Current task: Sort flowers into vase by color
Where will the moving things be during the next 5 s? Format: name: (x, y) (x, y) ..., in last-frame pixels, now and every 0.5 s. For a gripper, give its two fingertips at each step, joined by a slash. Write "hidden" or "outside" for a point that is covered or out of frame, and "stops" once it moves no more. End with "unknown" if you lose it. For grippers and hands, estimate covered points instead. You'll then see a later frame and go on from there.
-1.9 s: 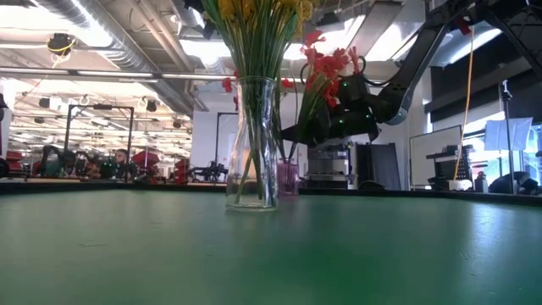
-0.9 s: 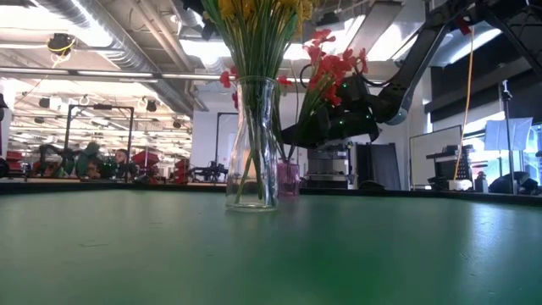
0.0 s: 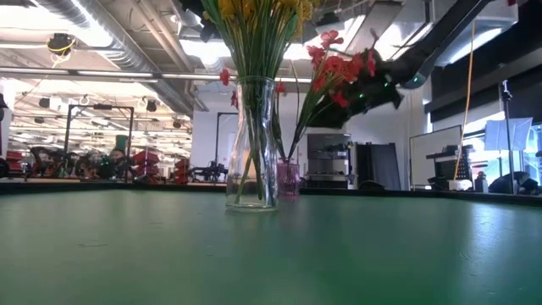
robot's left gripper: (252, 41)/(255, 38) (223, 9)/(226, 5) outside (173, 1)/outside outside outside outside (144, 3)/(144, 3) (150, 14)/(150, 14) (151, 25)/(151, 25) (152, 42)/(152, 42)
robot's right gripper: (302, 117)/(303, 125) (339, 74)/(347, 78) (358, 27)/(361, 35) outside/(379, 1) outside outside outside (456, 2)/(456, 2) (442, 25)/(442, 25) (437, 52)/(437, 52) (434, 79)/(434, 79)

